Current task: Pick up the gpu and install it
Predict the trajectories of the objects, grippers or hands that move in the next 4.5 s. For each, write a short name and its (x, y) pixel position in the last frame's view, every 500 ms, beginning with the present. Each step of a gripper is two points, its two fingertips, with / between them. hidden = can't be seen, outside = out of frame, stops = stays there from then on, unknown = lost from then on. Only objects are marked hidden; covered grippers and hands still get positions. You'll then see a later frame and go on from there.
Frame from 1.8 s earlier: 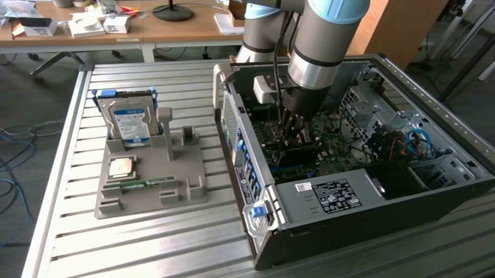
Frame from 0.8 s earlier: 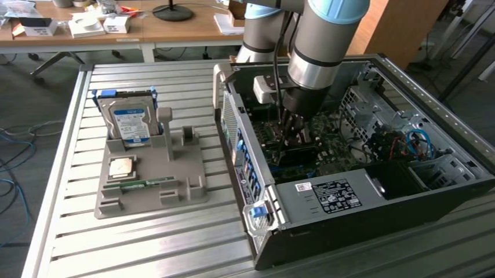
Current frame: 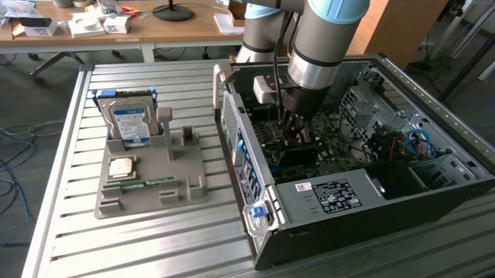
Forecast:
gripper: (285, 147)/(285, 147) (285, 146)/(285, 146) (286, 144)/(286, 144) (286, 142)/(287, 142) (287, 140)/(287, 140) (288, 138)/(288, 138) (288, 137)/(288, 137) (289, 134)/(289, 134) stops

